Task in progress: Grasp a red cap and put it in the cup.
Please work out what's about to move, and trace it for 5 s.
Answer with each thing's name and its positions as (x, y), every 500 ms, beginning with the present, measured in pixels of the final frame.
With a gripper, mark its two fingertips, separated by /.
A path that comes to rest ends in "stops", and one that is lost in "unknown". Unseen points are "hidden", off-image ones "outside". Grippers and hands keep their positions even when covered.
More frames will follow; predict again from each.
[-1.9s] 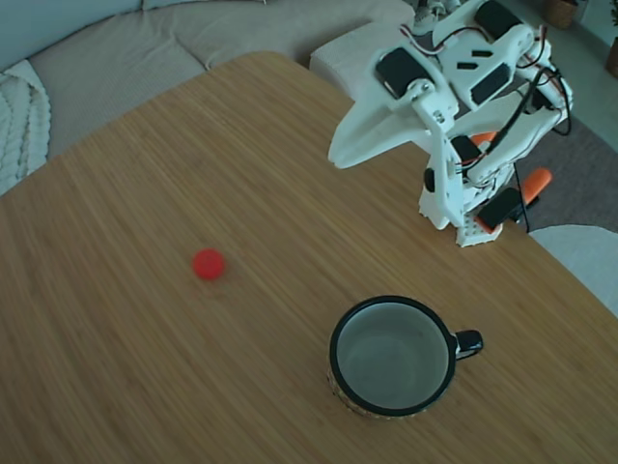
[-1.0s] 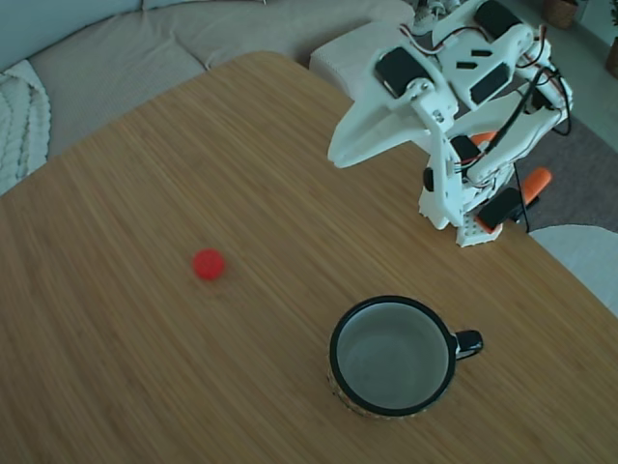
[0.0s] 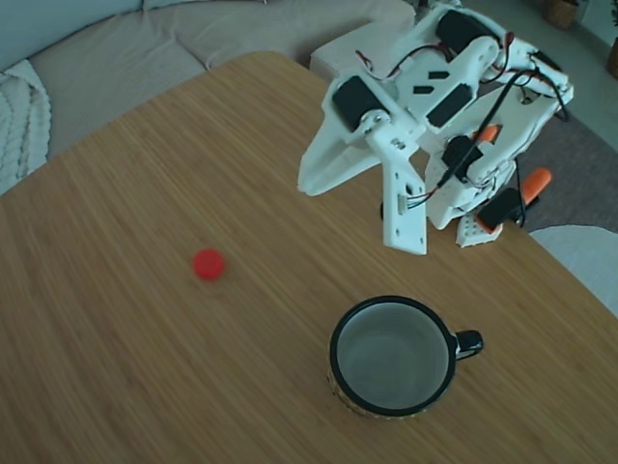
gripper: (291, 187)/(291, 187) (249, 221)/(249, 221) (223, 202)/(223, 202) (212, 195)/(212, 195) (196, 237)/(196, 237) (187, 255)/(197, 254) (179, 248)/(202, 248) (170, 234)/(207, 238) (196, 243)/(238, 238) (210, 244)/(250, 233) (221, 268)/(260, 253)

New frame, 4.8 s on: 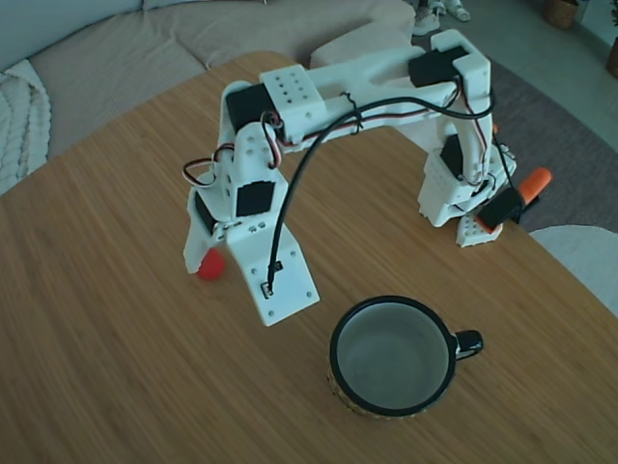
gripper: (218, 261)/(258, 247) (215, 263)/(255, 249) (210, 239)/(250, 230) (208, 253)/(248, 241) (216, 263)/(255, 249) (218, 270)/(257, 255) (212, 265)/(251, 251) (202, 256)/(242, 245) (202, 261)/(241, 249) stops

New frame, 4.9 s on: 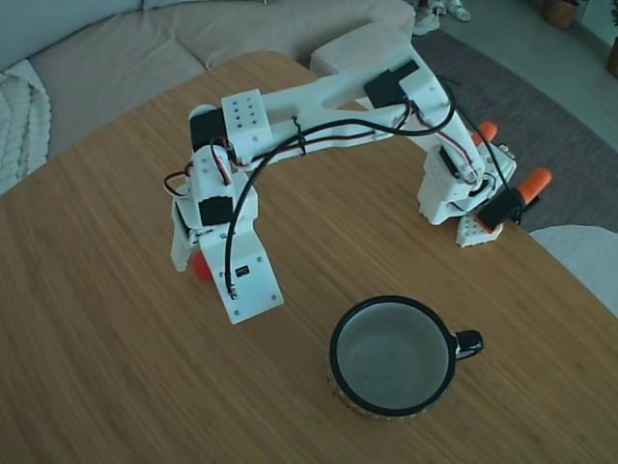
red cap: (209, 264) (209, 264) (209, 264) hidden hidden (208, 193) (254, 180) (309, 182) (365, 184) (416, 196) (429, 230)
gripper: (205, 262)/(244, 249) (205, 262)/(245, 250) (210, 266)/(248, 254) (207, 267)/(227, 261) (197, 254)/(218, 249) (195, 204)/(218, 202) (231, 172)/(255, 172) (301, 154)/(320, 158) (357, 190)/(370, 189) (419, 194)/(424, 194) (439, 247)/(442, 237)

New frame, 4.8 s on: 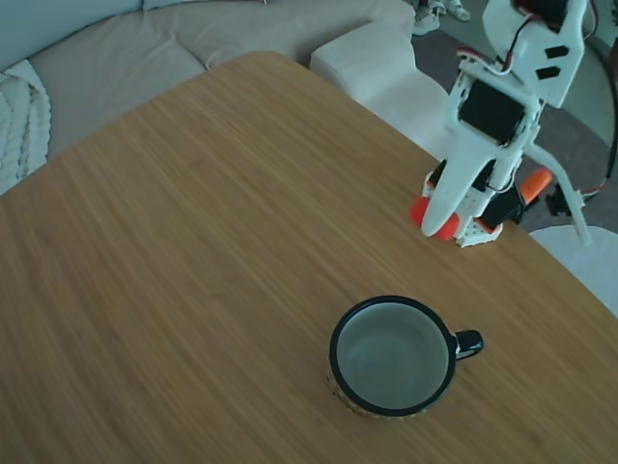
red cap: (434, 218) (421, 253) (400, 286) (402, 316) (393, 319) (385, 322) (379, 318) (393, 325) (404, 331) (393, 349) (377, 369)
gripper: (432, 228)/(436, 221) (423, 266)/(428, 255) (398, 298)/(406, 285) (402, 331)/(409, 314) (403, 359)/(409, 339) (400, 352)/(408, 332) (375, 331)/(387, 313) (388, 339)/(398, 319) (406, 348)/(413, 327) (405, 347)/(416, 318) (405, 347)/(417, 315)

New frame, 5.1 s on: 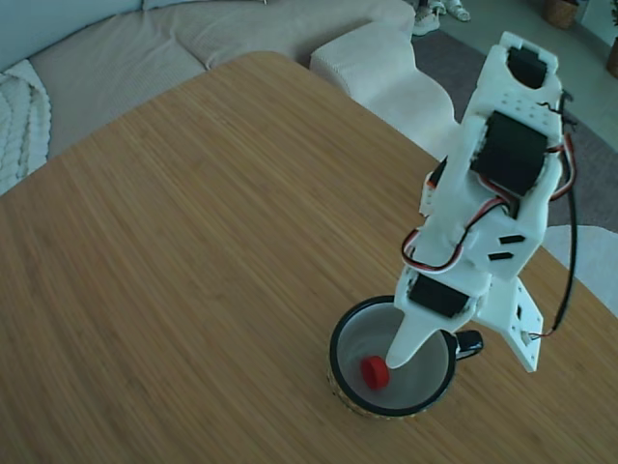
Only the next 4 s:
gripper: (405, 347)/(417, 315) (368, 318)/(388, 292) (347, 249)/(371, 239) (340, 177)/(364, 184) (350, 155)/(372, 167) (350, 146)/(370, 161) (358, 144)/(375, 162) (358, 154)/(375, 169) (358, 154)/(375, 169)

